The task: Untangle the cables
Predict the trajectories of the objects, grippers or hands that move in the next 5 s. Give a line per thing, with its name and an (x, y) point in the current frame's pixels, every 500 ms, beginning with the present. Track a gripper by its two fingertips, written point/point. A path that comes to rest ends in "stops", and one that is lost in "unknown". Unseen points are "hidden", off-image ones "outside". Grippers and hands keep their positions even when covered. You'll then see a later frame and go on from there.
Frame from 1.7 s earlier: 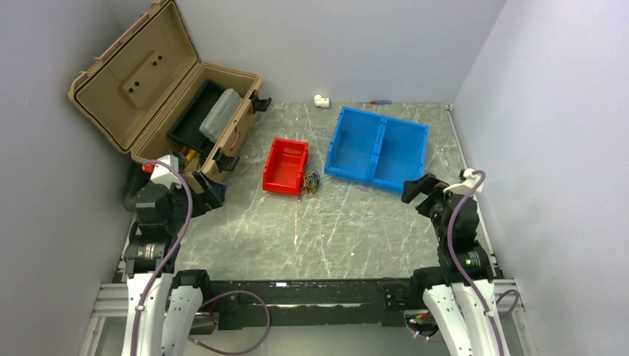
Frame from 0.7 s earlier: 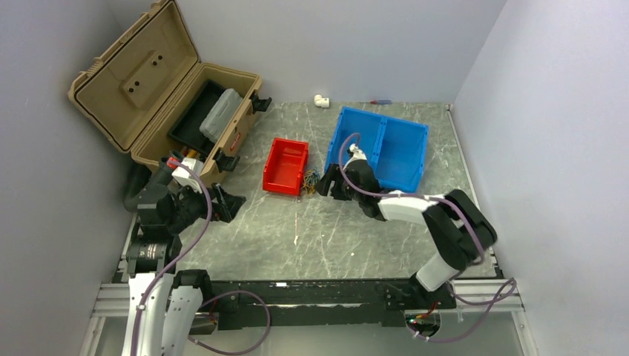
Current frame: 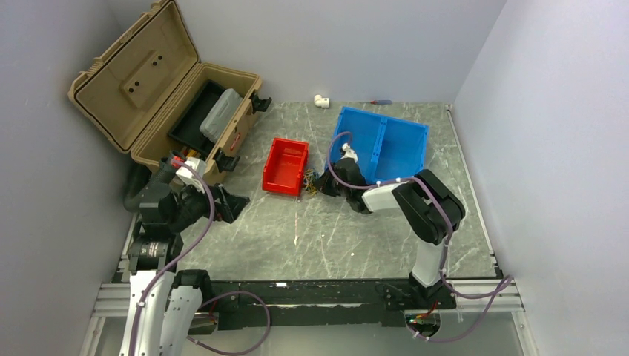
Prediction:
bundle of blue, yellow and black cables: (312, 182) (323, 193) (333, 205) (334, 215) (335, 220) (346, 220) (339, 224) (327, 227) (326, 230) (325, 236) (326, 237)
robot's left gripper: (225, 190)/(248, 198) (246, 200)/(266, 210) (278, 212)/(296, 223) (297, 211)/(313, 219) (314, 218)/(330, 222) (331, 222)/(331, 222) (319, 224)/(319, 224) (320, 231)/(320, 231) (317, 229)/(320, 231) (309, 225)/(326, 229) (319, 230)/(327, 231)
robot's right gripper: (314, 184)/(315, 184) (330, 193)/(331, 193) (339, 209)/(339, 209) (340, 220)/(340, 220) (340, 224)/(341, 224) (346, 225)/(348, 225) (368, 219)/(381, 222) (360, 222)/(375, 224) (346, 227)/(360, 227) (334, 232)/(344, 231) (338, 229)/(347, 229)

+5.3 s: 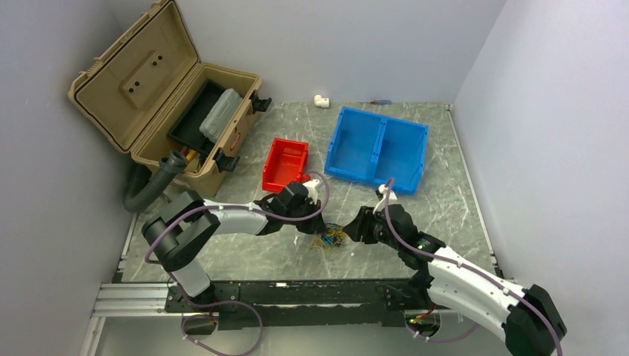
bundle of blue, yellow and black cables: (331, 236) (335, 245) (343, 233) (341, 229) (337, 235) (336, 232) (339, 217) (343, 208) (338, 213) (321, 228) (321, 229)
robot's left gripper: (327, 231)/(327, 231) (334, 238)/(334, 238) (341, 228)/(341, 228) (337, 231)/(337, 231) (332, 231)/(332, 231) (325, 226)/(334, 233) (318, 222)/(332, 231) (329, 220)/(329, 220) (310, 215)/(310, 215) (314, 228)/(314, 228) (303, 219)/(312, 224)
robot's right gripper: (344, 228)/(354, 228) (335, 237)/(344, 236) (347, 224)/(347, 224) (342, 214)/(358, 211) (341, 229)/(354, 224) (343, 227)/(343, 227) (344, 208)/(345, 208) (343, 207)/(344, 206) (381, 200)/(385, 201) (352, 208)/(369, 206) (343, 217)/(359, 214)

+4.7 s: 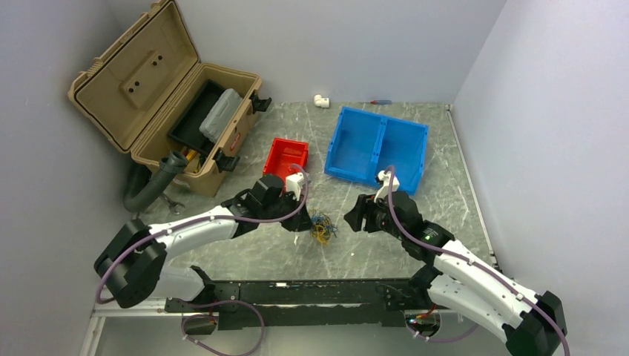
bundle of blue, yellow and black cables: (322, 228) (320, 229) (318, 231) (319, 232) (322, 217) (325, 208) (328, 208) (332, 209) (336, 207) stops
robot's left gripper: (314, 226)/(314, 226) (291, 212)/(307, 222) (306, 208)/(325, 220) (310, 243)/(310, 243) (315, 221)/(315, 221) (322, 220)/(322, 220) (324, 224)/(324, 224) (330, 227)/(330, 227) (321, 222)/(321, 222) (309, 220)/(309, 220) (313, 224)/(313, 224)
robot's right gripper: (345, 216)/(361, 213) (342, 218)/(358, 217) (344, 219)/(359, 219) (346, 220)/(361, 220) (345, 220)/(358, 220) (335, 221)/(342, 219) (331, 219)/(336, 216) (333, 217)/(335, 216) (355, 208)/(355, 208) (385, 207)/(385, 207) (381, 208)/(388, 210)

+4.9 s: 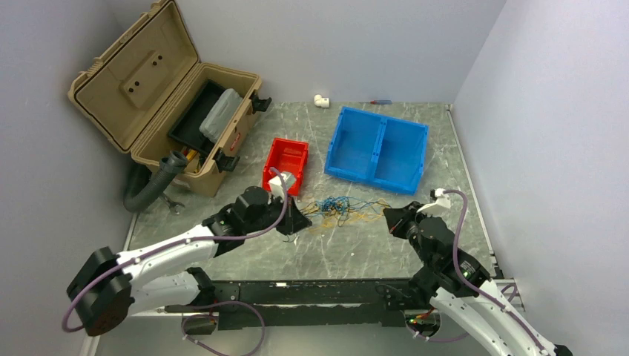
bundle of blue, yellow and black cables: (339, 208) (340, 220) (342, 230) (345, 225) (348, 219) (355, 217) (364, 220) (349, 215) stops
robot's left gripper: (311, 222)/(311, 222) (327, 230)/(327, 230) (330, 237)/(330, 237) (329, 235)/(329, 235) (300, 214)/(300, 214) (299, 216)/(300, 216) (301, 209)/(314, 219) (307, 193)/(324, 211) (313, 188)/(327, 213) (326, 196)/(338, 222) (346, 204)/(346, 204)
robot's right gripper: (386, 209)/(387, 209) (343, 220)/(361, 212) (335, 224)/(342, 216) (340, 220)/(341, 219) (393, 205)/(393, 205) (393, 205)/(393, 205) (369, 198)/(369, 198) (359, 190)/(359, 190) (357, 187)/(358, 187) (355, 188)/(355, 188) (360, 185)/(360, 185)

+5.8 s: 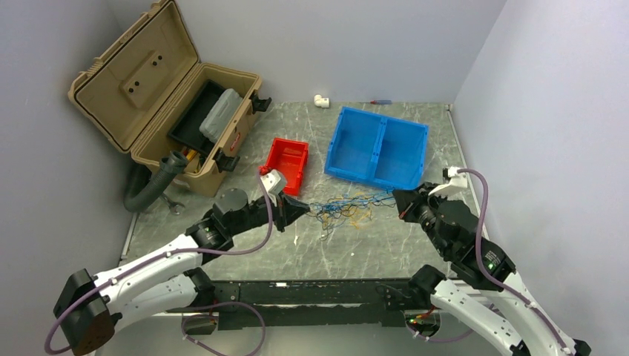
bundle of blue, yellow and black cables: (342, 211) (328, 229) (313, 239) (316, 237) (315, 240) (312, 240) (311, 241) (305, 230) (317, 224) stops
robot's left gripper: (308, 207)/(308, 207) (309, 219)/(309, 219) (317, 222)/(317, 222) (312, 212)/(312, 212) (307, 216)/(307, 216) (303, 216)/(303, 216) (303, 215)/(303, 215) (277, 199)/(277, 199) (268, 207)/(268, 207) (275, 212)/(275, 213) (269, 206)/(291, 215)
robot's right gripper: (397, 189)/(397, 189) (359, 194)/(368, 192) (353, 204)/(376, 199) (354, 206)/(378, 202) (335, 225)/(356, 220) (323, 230)/(342, 223) (315, 228)/(337, 221) (334, 230)/(359, 229) (364, 215)/(386, 221) (350, 215)/(371, 215) (340, 211)/(361, 210)

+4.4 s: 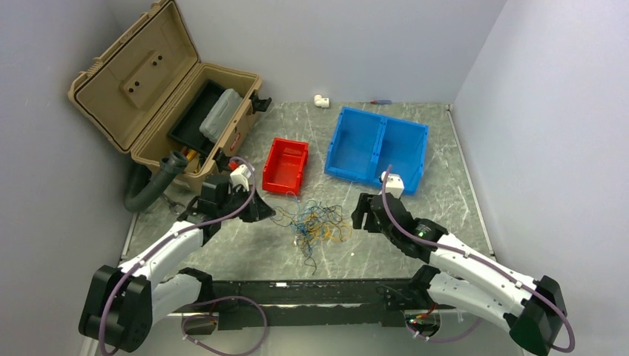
bundle of blue, yellow and black cables: (316, 226) (315, 227) (313, 228) (309, 230) (311, 223) (312, 216) (311, 219) (306, 216) (318, 220) (320, 224) (317, 233)
robot's left gripper: (274, 212)/(275, 212) (267, 207)/(288, 215) (291, 209)/(313, 220) (300, 223)/(307, 226) (301, 224)/(301, 224) (282, 214)/(282, 214) (277, 215)/(277, 215) (244, 204)/(244, 204) (270, 211)/(285, 218) (291, 204)/(308, 218) (310, 207)/(325, 222)
robot's right gripper: (353, 214)/(373, 215) (339, 211)/(361, 210) (335, 216)/(355, 217) (320, 226)/(338, 225) (335, 224)/(335, 224) (384, 209)/(384, 209) (392, 209)/(392, 209) (413, 204)/(413, 204) (373, 195)/(373, 195) (358, 194)/(374, 193) (375, 203)/(390, 208)

